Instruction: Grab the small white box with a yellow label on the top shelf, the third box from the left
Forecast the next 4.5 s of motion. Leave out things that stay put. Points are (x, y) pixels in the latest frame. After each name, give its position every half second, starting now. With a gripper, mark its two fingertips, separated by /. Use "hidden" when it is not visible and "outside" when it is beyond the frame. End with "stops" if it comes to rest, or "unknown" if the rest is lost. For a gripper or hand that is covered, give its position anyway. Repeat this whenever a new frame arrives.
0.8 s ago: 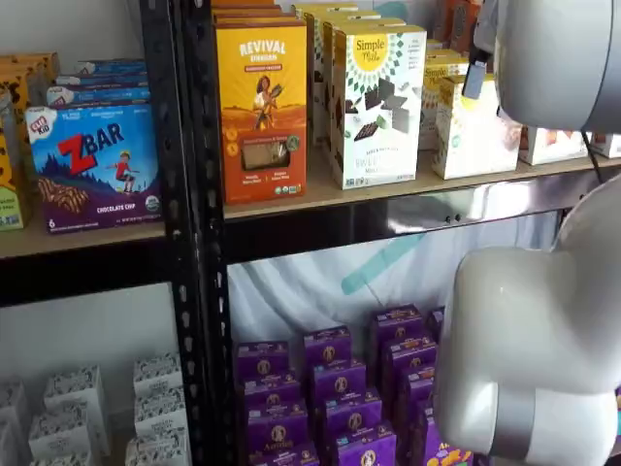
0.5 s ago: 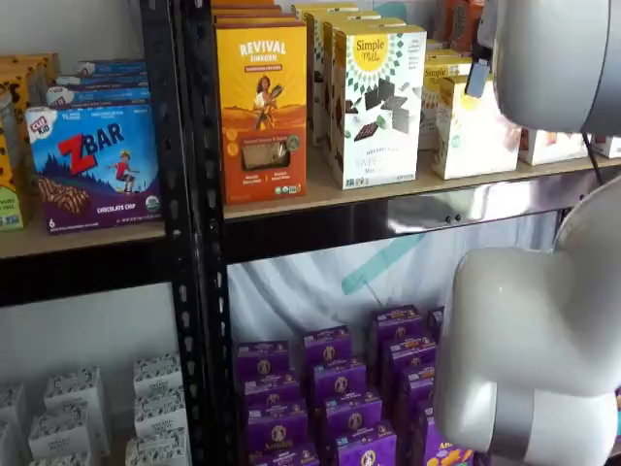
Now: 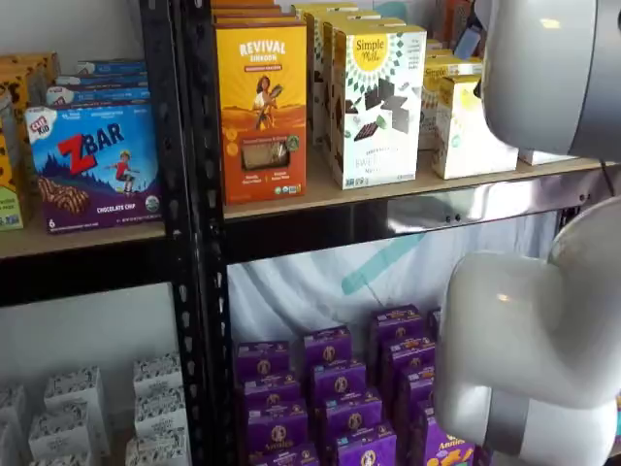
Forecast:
small white box with yellow label: (476, 127) (476, 127) (476, 127) (476, 127) (476, 127) (477, 127) (479, 127) (482, 126) (489, 130) (496, 135)
robot gripper: (461, 56)/(481, 97) (458, 59)/(478, 98) (459, 75)/(484, 110) (461, 80)/(487, 116) (463, 83)/(485, 117) (466, 89)/(484, 118) (470, 100)/(479, 118) (472, 101)/(480, 117) (480, 103)/(488, 119) (488, 107)/(497, 123)

